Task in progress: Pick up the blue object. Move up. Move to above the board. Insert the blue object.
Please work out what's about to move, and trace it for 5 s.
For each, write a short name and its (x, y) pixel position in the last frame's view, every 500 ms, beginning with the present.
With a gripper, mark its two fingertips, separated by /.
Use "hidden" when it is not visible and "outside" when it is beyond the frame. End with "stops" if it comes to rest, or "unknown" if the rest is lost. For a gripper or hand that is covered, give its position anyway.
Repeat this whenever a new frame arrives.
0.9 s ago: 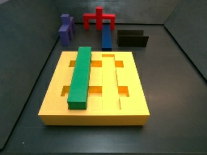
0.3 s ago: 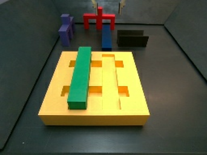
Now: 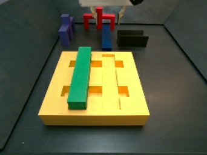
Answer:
robot gripper: (97, 25)/(119, 25) (98, 38)/(118, 38) (94, 39)/(114, 39) (99, 40)/(110, 40) (99, 40)/(109, 40) (99, 39)/(109, 39) (99, 39)/(110, 38) outside outside outside outside

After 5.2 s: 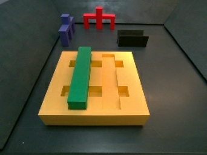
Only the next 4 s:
blue rectangular bar: hidden hidden (125, 19) (121, 42) (116, 63) (113, 75) (112, 78) stops
robot gripper: outside outside (110, 17)/(134, 17) (109, 39)/(131, 40) (106, 61)/(125, 62) (102, 72)/(121, 73) (101, 75)/(119, 76) stops

